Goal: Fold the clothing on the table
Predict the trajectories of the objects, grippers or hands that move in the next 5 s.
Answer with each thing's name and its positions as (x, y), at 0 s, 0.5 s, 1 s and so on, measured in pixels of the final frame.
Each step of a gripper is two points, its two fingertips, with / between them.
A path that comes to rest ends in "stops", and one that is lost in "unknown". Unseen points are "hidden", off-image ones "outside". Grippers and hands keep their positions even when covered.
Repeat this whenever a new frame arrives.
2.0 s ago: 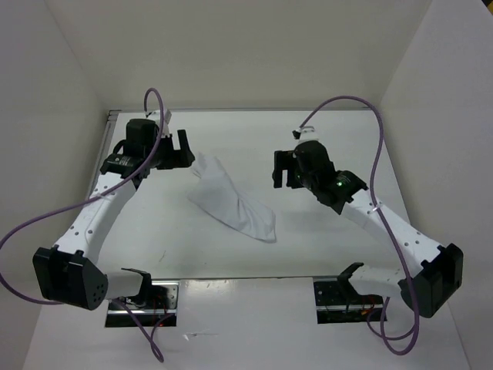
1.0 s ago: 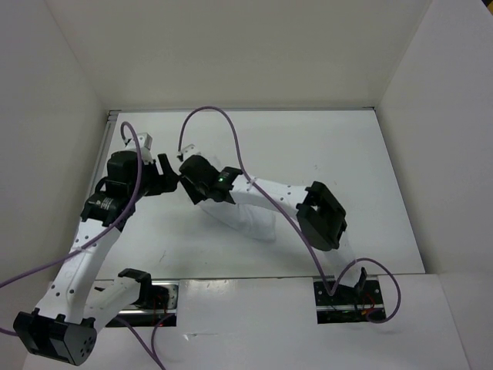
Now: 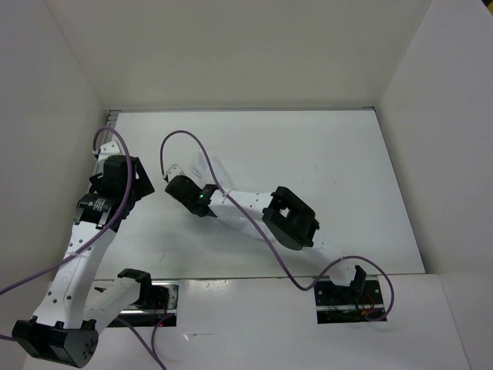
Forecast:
white cloth garment: (231, 203) (231, 203) (231, 203) (231, 203) (231, 203) (230, 201) (225, 183) (235, 190) (244, 198) (258, 210) (258, 212)
robot's left gripper: (119, 194)/(143, 183) (119, 194)/(144, 183) (120, 194)/(145, 183) (121, 194)/(146, 183) (122, 192)/(147, 181) (123, 191)/(148, 181) (140, 183)/(163, 174) (156, 167)/(177, 159) (152, 157)/(174, 149) (165, 162)/(184, 154) (195, 185)/(206, 179)
robot's right gripper: (195, 200)/(197, 198) (194, 202)/(199, 197) (193, 203)/(198, 197) (194, 206)/(199, 200) (196, 205)/(201, 200) (200, 202)/(200, 202) (219, 134)/(219, 134) (217, 152)/(217, 152) (243, 142)/(243, 142) (272, 163)/(272, 163) (277, 165)/(277, 165)

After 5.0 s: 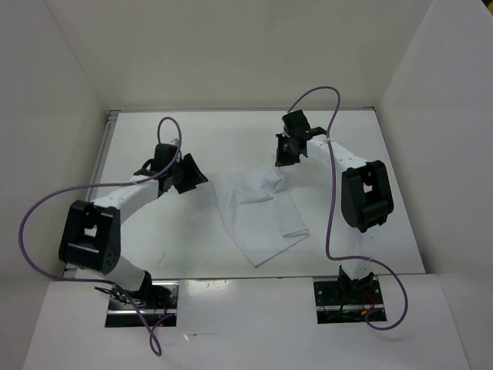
white cloth garment: (258, 212) (258, 212) (255, 198) (247, 160) (243, 159) (239, 182) (239, 186) (240, 194) (239, 207) stops
robot's left gripper: (197, 186)/(207, 180) (212, 190)/(218, 186) (216, 176)/(216, 176) (202, 118)/(202, 118) (190, 126)/(190, 126) (197, 135)/(197, 135) (203, 142)/(203, 142) (201, 160)/(201, 160) (196, 199)/(205, 194) (195, 167)/(206, 162) (198, 173)/(207, 170)
robot's right gripper: (277, 165)/(277, 165) (278, 164)/(278, 164) (282, 162)/(282, 162) (289, 122)/(289, 122) (305, 146)/(305, 146) (292, 146)/(292, 146) (281, 149)/(281, 149) (284, 167)/(284, 167) (271, 205)/(280, 206) (270, 189)/(279, 190) (272, 179)/(280, 180)

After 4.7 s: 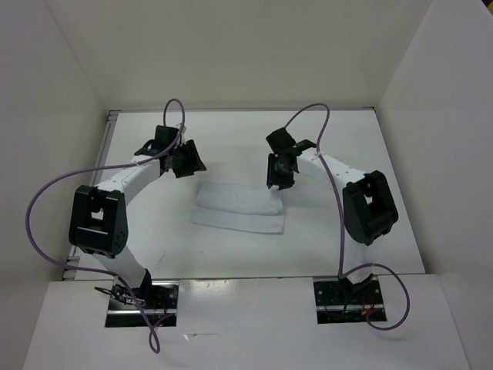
white cloth garment: (239, 207) (239, 207) (239, 207) (239, 207) (240, 209) (242, 210) (243, 210) (243, 210) (238, 212) (232, 215) (230, 216)
robot's left gripper: (194, 172)/(205, 168) (200, 178)/(209, 175) (202, 183)/(207, 181) (204, 189)/(204, 189) (197, 193)/(205, 191) (198, 182)/(207, 180) (213, 162)/(213, 162) (231, 184)/(231, 184) (230, 191)/(230, 191) stops
robot's right gripper: (270, 186)/(279, 188) (272, 181)/(281, 181) (276, 187)/(283, 188) (277, 187)/(277, 187) (277, 201)/(280, 201) (279, 194)/(280, 194) (259, 178)/(259, 178) (255, 190)/(255, 190) (250, 195)/(250, 195) (247, 211)/(247, 211) (246, 208)/(254, 208)

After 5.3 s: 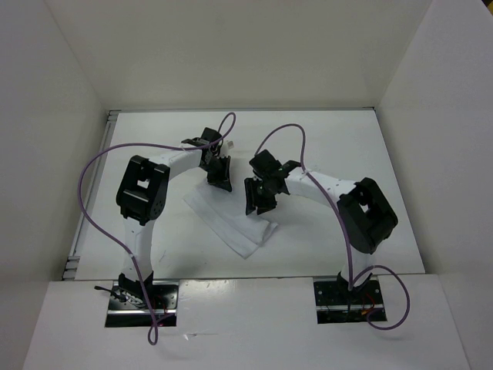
white cloth garment: (230, 216) (230, 216) (230, 216) (229, 216) (225, 215) (238, 201) (242, 197) stops
robot's left gripper: (231, 190)/(231, 190) (230, 190)/(230, 190) (230, 190)/(230, 190) (228, 188)/(228, 188) (221, 192)/(221, 192) (225, 185)/(225, 185) (223, 182)/(223, 182) (222, 183)/(222, 183) (220, 182)/(220, 182) (215, 165)/(219, 165) (211, 194)/(213, 194)
robot's right gripper: (247, 213)/(257, 213) (246, 217)/(246, 217) (214, 218)/(215, 218) (219, 214)/(223, 213) (248, 224)/(248, 223) (260, 187)/(260, 187) (251, 179)/(251, 179) (226, 193)/(227, 193) (228, 199)/(234, 199) (277, 162)/(290, 165) (284, 175)/(295, 177)

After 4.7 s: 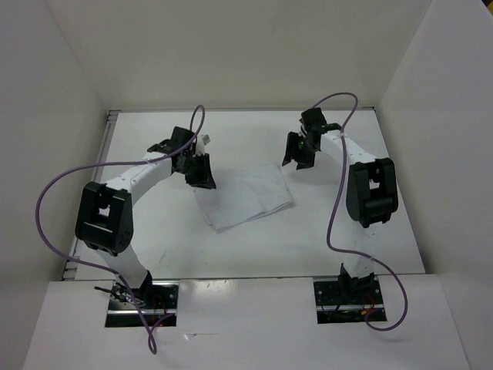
robot's left gripper: (212, 187)/(215, 186) (211, 193)/(213, 193) (212, 192)/(214, 192) (233, 173)/(235, 173) (239, 191)/(242, 191) (256, 189)/(258, 189) (237, 173)/(242, 173) (205, 192)/(209, 192) (210, 189)/(214, 189) (211, 188)/(214, 188) (204, 186)/(208, 186)
robot's right gripper: (283, 165)/(296, 168) (284, 177)/(292, 180) (278, 184)/(280, 184) (279, 200)/(279, 200) (278, 194)/(278, 194) (280, 183)/(280, 183) (279, 169)/(279, 169) (264, 165)/(264, 165) (239, 184)/(239, 184) (224, 192)/(224, 192) (213, 190)/(223, 192)

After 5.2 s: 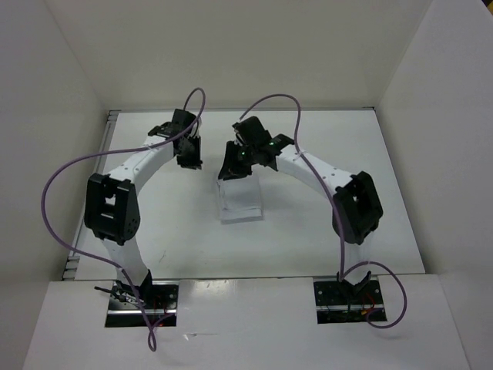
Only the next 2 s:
robot's left gripper: (198, 168)/(201, 168) (230, 179)/(230, 179) (222, 201)/(222, 201) (199, 157)/(208, 157) (180, 184)/(199, 183)
robot's right gripper: (220, 178)/(222, 178) (249, 174)/(249, 174) (269, 166)/(269, 166) (294, 154)/(299, 158) (307, 166)/(317, 172)

